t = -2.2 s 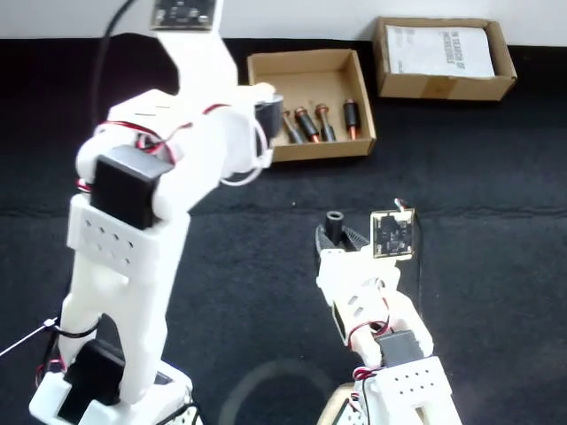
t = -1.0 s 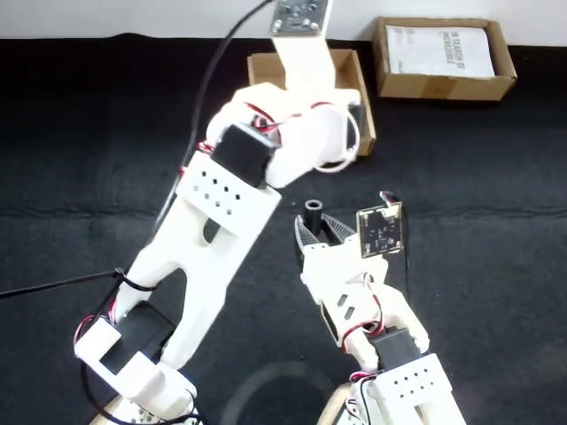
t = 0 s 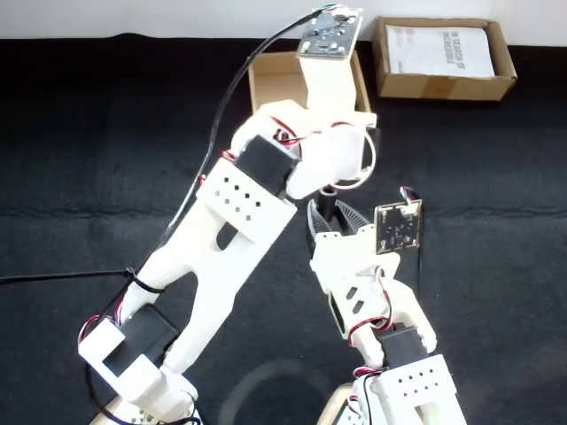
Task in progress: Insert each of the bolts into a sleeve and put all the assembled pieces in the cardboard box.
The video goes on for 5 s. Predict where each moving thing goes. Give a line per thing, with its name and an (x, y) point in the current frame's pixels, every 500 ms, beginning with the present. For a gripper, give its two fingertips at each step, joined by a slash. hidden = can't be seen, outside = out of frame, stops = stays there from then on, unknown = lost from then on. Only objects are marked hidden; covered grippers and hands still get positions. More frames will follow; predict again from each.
black sleeve: (327, 204) (327, 203) (330, 203) (333, 202) (335, 200) (339, 197) (345, 194) (353, 191) (359, 179) (372, 154) (402, 135)
copper-coloured bolt: hidden hidden hidden hidden hidden hidden (346, 159) (353, 158) (359, 145) (372, 126) (402, 133)
left gripper: (317, 143)/(331, 145) (327, 149)/(341, 152) (328, 151)/(343, 153) (327, 151)/(341, 153) (325, 152)/(339, 155) (320, 156)/(337, 158) (309, 169)/(332, 170) (283, 164)/(310, 165) (241, 167)/(264, 166) (209, 165)/(229, 162) (192, 162)/(211, 158)
right gripper: (312, 200)/(336, 200) (312, 200)/(336, 200) (315, 199)/(339, 199) (318, 198)/(341, 199) (321, 197)/(345, 198) (325, 195)/(348, 196) (331, 192)/(355, 191) (340, 188)/(363, 189) (345, 175)/(369, 176) (359, 149)/(384, 148) (388, 128)/(415, 129)

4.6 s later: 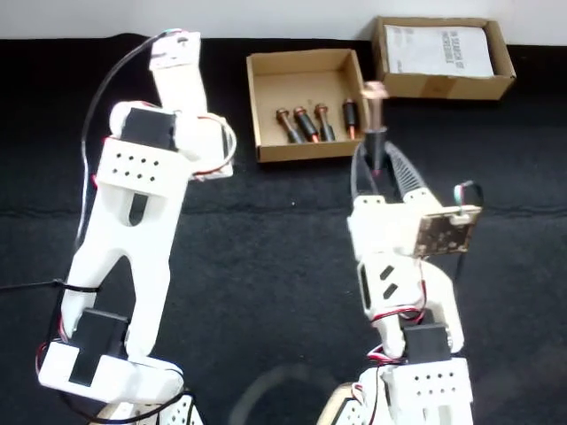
black sleeve: (376, 148) (408, 132) (403, 98) (394, 69) (368, 56) (343, 42) (336, 77) (333, 101) hidden (331, 120) (331, 120)
copper-coloured bolt: (375, 121) (408, 136) (403, 103) (394, 74) (369, 60) (344, 47) (337, 80) (334, 104) hidden (332, 122) (332, 122)
left gripper: (203, 164)/(222, 160) (190, 162)/(208, 158) (183, 172)/(200, 168) (178, 182)/(194, 179) (182, 194)/(197, 190) (185, 205)/(200, 202) stops
right gripper: (362, 143)/(387, 142) (394, 124)/(422, 126) (388, 93)/(415, 96) (378, 67)/(405, 70) (356, 59)/(379, 60) (333, 51)/(353, 50) (326, 83)/(346, 81) (323, 107)/(343, 104) (323, 108)/(347, 104) (329, 92)/(352, 89) (337, 195)/(357, 192)

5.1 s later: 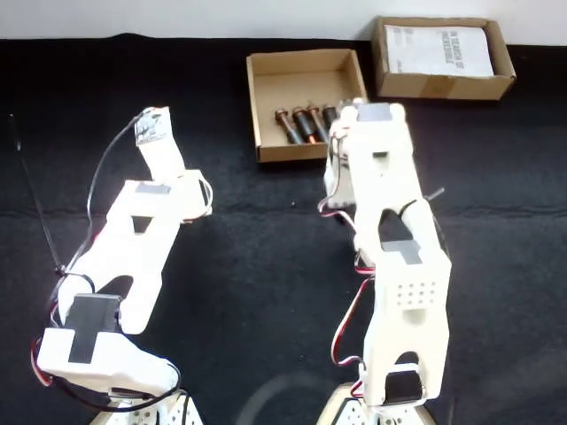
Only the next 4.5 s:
left gripper: (188, 204)/(203, 200) (173, 211)/(190, 207) (145, 220)/(167, 217) (138, 235)/(161, 233) (150, 262)/(171, 259) (156, 291)/(175, 288) (157, 304)/(175, 300) stops
right gripper: (338, 222)/(358, 219) (342, 268)/(362, 262) (349, 302)/(369, 296) (343, 294)/(365, 295) (330, 271)/(352, 279) (328, 285)/(348, 290) (331, 279)/(349, 284) (339, 317)/(355, 316) (341, 327)/(357, 324) (341, 327)/(357, 324)

